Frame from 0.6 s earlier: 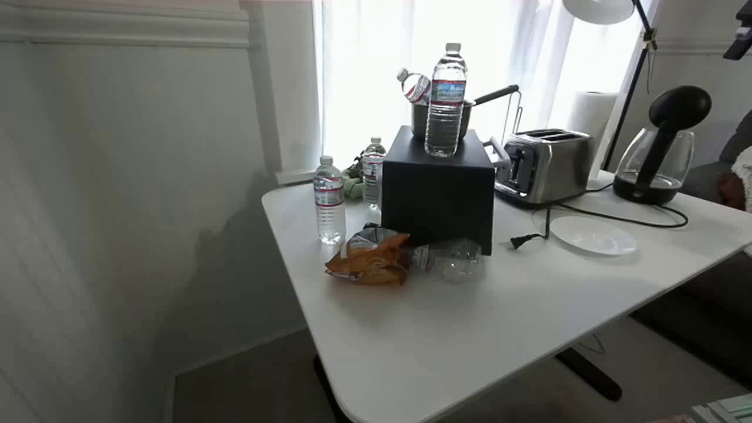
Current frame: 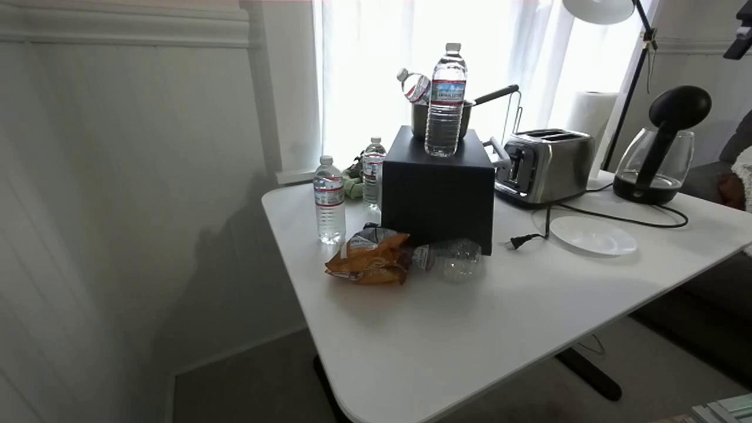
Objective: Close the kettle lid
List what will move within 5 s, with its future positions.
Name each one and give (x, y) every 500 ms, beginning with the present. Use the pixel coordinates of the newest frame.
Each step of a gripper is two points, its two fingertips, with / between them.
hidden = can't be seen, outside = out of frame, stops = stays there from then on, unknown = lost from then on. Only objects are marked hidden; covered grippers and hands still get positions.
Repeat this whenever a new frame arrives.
black round kettle lid: (680, 108) (680, 108) (680, 108) (680, 108) (680, 108) (680, 108) (680, 108) (680, 108) (679, 109) (676, 117) (672, 126)
gripper: outside/(734, 61) outside/(728, 64) outside/(721, 89) outside/(709, 88) (736, 91)/(684, 91) (725, 95)/(675, 94) (726, 95)/(676, 95) (725, 98)/(676, 97) (708, 103)/(663, 102) (703, 110)/(660, 107) (698, 120)/(656, 117)

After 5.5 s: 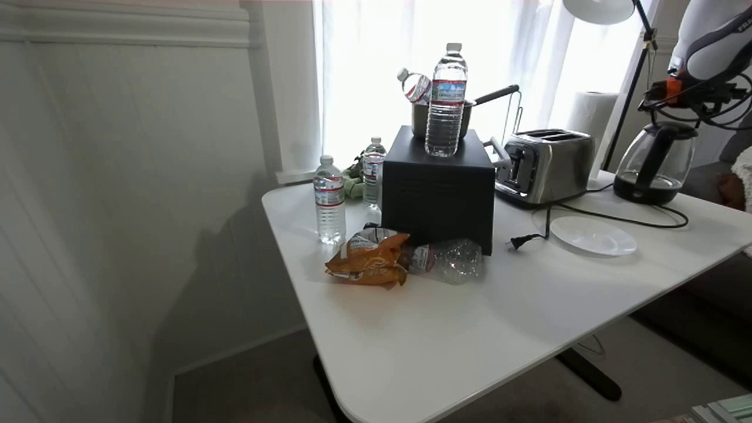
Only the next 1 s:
gripper: (693, 126)/(652, 123) (701, 115)/(659, 112) (711, 99)/(663, 98)

